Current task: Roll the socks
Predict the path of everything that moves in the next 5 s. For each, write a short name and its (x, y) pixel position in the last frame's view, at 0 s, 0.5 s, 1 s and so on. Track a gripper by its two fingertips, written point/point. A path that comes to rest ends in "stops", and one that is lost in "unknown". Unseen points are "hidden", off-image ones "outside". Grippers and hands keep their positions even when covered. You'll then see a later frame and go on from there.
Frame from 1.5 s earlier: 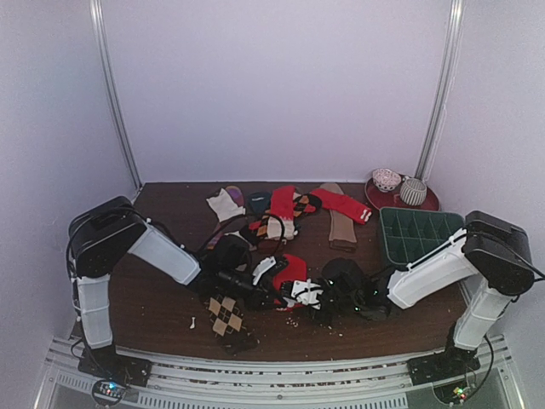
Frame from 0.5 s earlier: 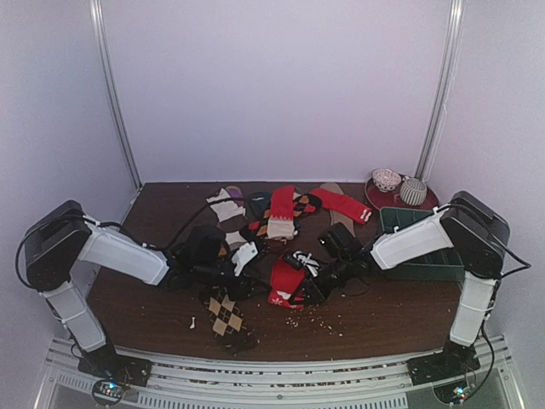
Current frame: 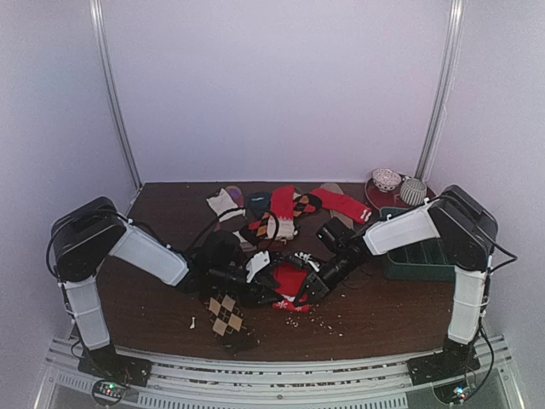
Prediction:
left gripper: (282, 300)/(280, 285) (284, 303)/(284, 294) (286, 306)/(287, 302) (284, 307)/(285, 302) (283, 307)/(284, 302) (279, 303)/(281, 298) (275, 298)/(278, 293) (278, 300)/(275, 286) (278, 307)/(278, 300) stops
right gripper: (296, 306)/(294, 302) (298, 305)/(295, 301) (300, 305)/(297, 301) (294, 302)/(299, 285) (294, 306)/(299, 288) (292, 307)/(294, 294) (290, 307)/(289, 300) (290, 307)/(286, 303) (290, 307)/(287, 303) (293, 307)/(290, 303) (299, 309)/(296, 298)

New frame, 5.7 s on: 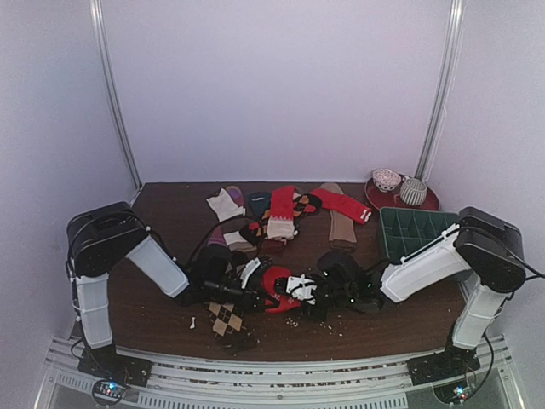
left gripper: (278, 307)/(278, 302) (277, 308)/(277, 300) (276, 310)/(275, 297) (275, 311)/(273, 294) (276, 310)/(277, 301) (277, 309)/(279, 304) (278, 308)/(280, 303) (278, 307)/(280, 303) (275, 307)/(276, 301) (270, 307)/(265, 296) (275, 303)/(273, 295)
right gripper: (300, 310)/(296, 298) (295, 311)/(291, 302) (290, 312)/(286, 306) (285, 313)/(281, 309) (286, 312)/(283, 309) (289, 310)/(289, 300) (291, 309)/(295, 292) (290, 311)/(293, 299) (286, 308)/(288, 300) (285, 305)/(282, 301) (290, 305)/(287, 301)

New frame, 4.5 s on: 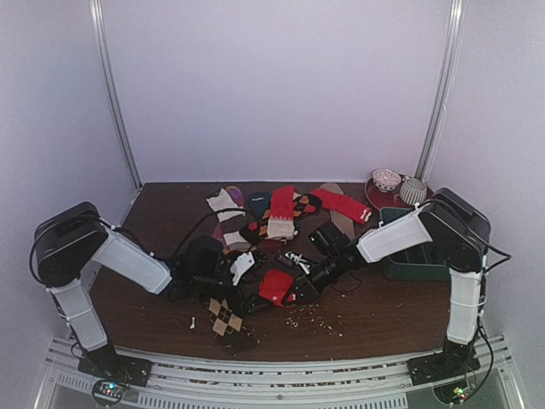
red snowflake socks: (276, 287) (281, 286) (286, 285) (287, 285) (284, 285) (282, 284) (282, 282) stops
left gripper: (269, 307)/(264, 296) (276, 303)/(274, 295) (282, 299)/(283, 294) (284, 297)/(285, 293) (283, 297)/(285, 292) (281, 297)/(283, 292) (279, 297)/(280, 290) (281, 297)/(278, 275) (282, 294)/(281, 277) (283, 290)/(284, 282) (283, 288)/(285, 283)
right gripper: (285, 305)/(282, 301) (291, 305)/(287, 301) (296, 305)/(293, 301) (297, 305)/(300, 290) (293, 305)/(295, 294) (287, 298)/(289, 292) (285, 295)/(284, 291) (286, 294)/(282, 291) (293, 294)/(291, 290) (299, 294)/(299, 288) (298, 292)/(296, 286)

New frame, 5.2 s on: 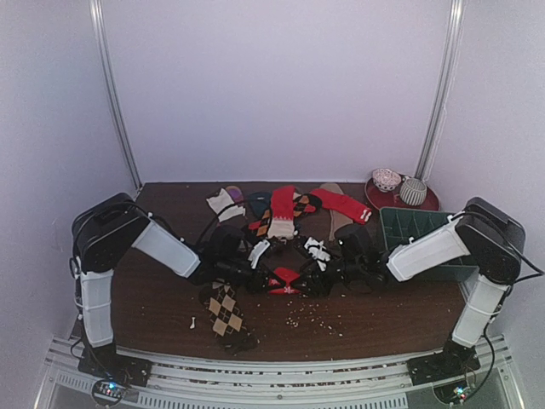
red snowflake socks: (284, 281) (284, 281) (283, 280) (286, 282) (287, 282) (287, 282) (287, 282) (287, 282) (287, 283) (295, 275) (339, 236)
left gripper: (283, 287)/(284, 283) (283, 287)/(284, 283) (276, 291)/(280, 285) (276, 288)/(281, 283) (282, 286)/(285, 281) (282, 284)/(285, 280) (282, 284)/(285, 280) (283, 284)/(285, 280) (283, 284)/(285, 280) (281, 282)/(285, 278) (278, 270)/(284, 265)
right gripper: (295, 291)/(290, 284) (291, 290)/(287, 285) (289, 286)/(285, 282) (291, 286)/(288, 282) (292, 286)/(290, 282) (295, 287)/(292, 283) (293, 288)/(291, 283) (290, 289)/(287, 282) (290, 288)/(287, 283) (298, 281)/(295, 277) (343, 247)/(338, 239)

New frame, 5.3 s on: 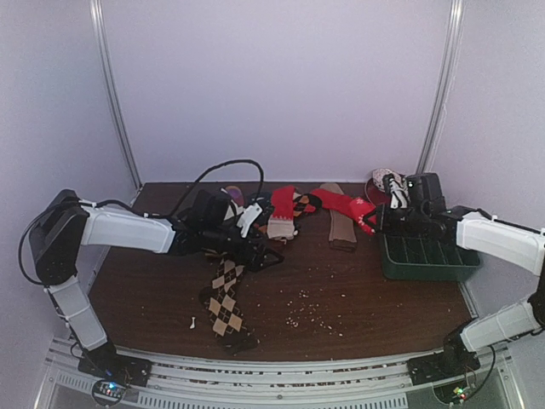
red snowflake socks: (364, 215) (399, 232) (398, 237) (396, 241) (395, 245) (396, 247) (396, 249) (396, 251) (396, 251) (396, 251) hidden
left gripper: (277, 263)/(284, 257) (282, 261)/(288, 255) (283, 262)/(287, 257) (284, 264)/(287, 259) (285, 265)/(286, 260) (285, 265)/(287, 260) (284, 266)/(286, 262) (284, 265)/(286, 261) (283, 260)/(286, 255) (280, 251)/(285, 245) (252, 255)/(257, 248)
right gripper: (368, 228)/(362, 218) (405, 245)/(401, 235) (402, 249)/(399, 240) (399, 253)/(397, 244) (396, 256)/(395, 247) (394, 256)/(393, 248) (396, 255)/(393, 248) (398, 250)/(392, 244) (397, 241)/(390, 235) (393, 232)/(388, 225) (334, 264)/(329, 255)

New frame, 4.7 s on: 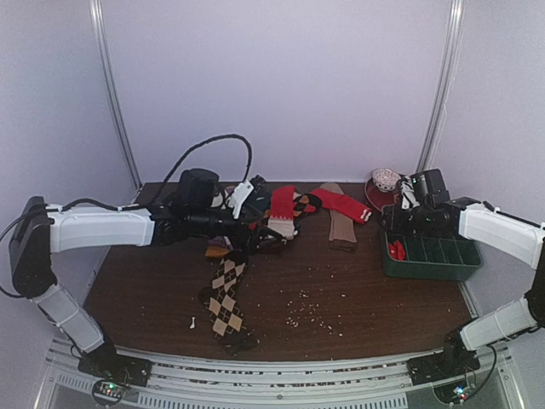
brown argyle socks: (227, 303) (227, 303) (227, 303) (229, 301) (245, 292) (263, 294) (281, 296) stops
left gripper: (279, 242)/(286, 237) (237, 261)/(241, 254) (201, 277)/(202, 268) (196, 277)/(198, 269) (195, 275)/(198, 267) (208, 276)/(213, 266) (221, 276)/(229, 265) (252, 299)/(259, 291) (255, 321)/(261, 314) (260, 326)/(266, 319) (265, 330)/(271, 322)
right gripper: (386, 230)/(381, 222) (306, 282)/(302, 272) (234, 321)/(230, 309) (223, 313)/(220, 304) (245, 306)/(243, 299) (269, 314)/(270, 303) (293, 322)/(297, 307) (296, 346)/(288, 330) (276, 341)/(272, 334) (278, 337)/(274, 331) (281, 334)/(278, 328)

